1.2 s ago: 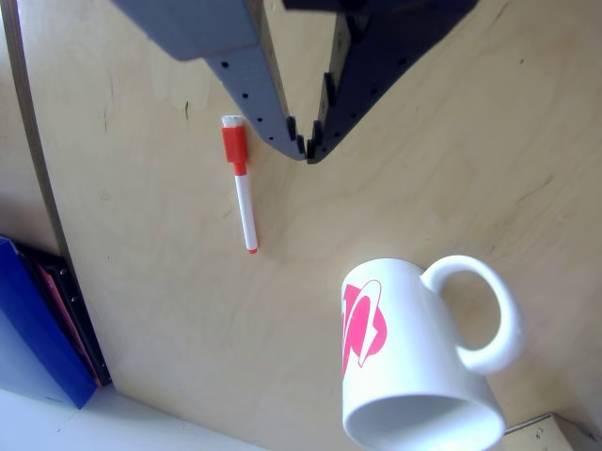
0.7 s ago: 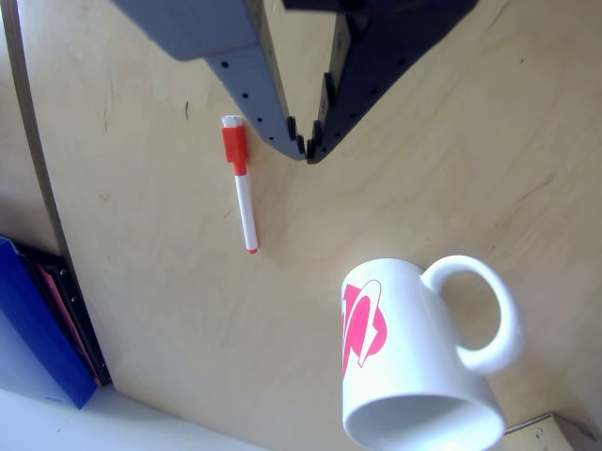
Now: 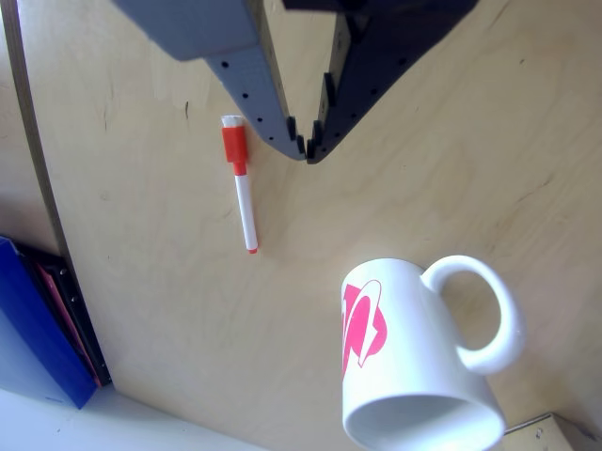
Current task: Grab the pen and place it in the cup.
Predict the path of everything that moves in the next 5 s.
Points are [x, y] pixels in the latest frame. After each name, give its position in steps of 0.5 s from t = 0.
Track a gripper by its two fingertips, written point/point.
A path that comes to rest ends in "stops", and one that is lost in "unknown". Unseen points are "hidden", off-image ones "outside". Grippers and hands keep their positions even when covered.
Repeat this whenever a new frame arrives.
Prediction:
red and white marker pen: [242, 183] [242, 183] [264, 184] [298, 165] [279, 157] [256, 164] [260, 167] [261, 172] [255, 174] [254, 164] [280, 153]
grey and black gripper: [304, 159]/[309, 163] [304, 159]/[309, 163] [304, 159]/[309, 163] [221, 157]/[309, 163] [140, 149]/[309, 163] [121, 145]/[309, 163] [120, 145]/[309, 163] [123, 145]/[309, 163] [123, 145]/[309, 163] [214, 161]/[309, 163] [263, 165]/[309, 163]

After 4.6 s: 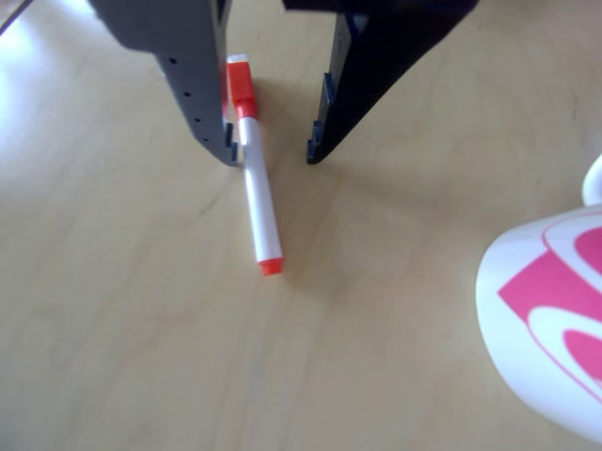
red and white marker pen: [254, 162] [287, 151] [295, 148] [297, 147] [297, 147] [297, 147] [297, 147] [297, 146] [297, 148] [298, 152] [290, 152]
grey and black gripper: [236, 165]/[309, 163] [270, 164]/[309, 163] [283, 163]/[309, 163] [287, 163]/[309, 163] [287, 163]/[309, 163] [287, 163]/[309, 163] [287, 163]/[309, 163] [287, 163]/[309, 163] [287, 163]/[309, 163] [287, 163]/[309, 163] [272, 163]/[309, 163]

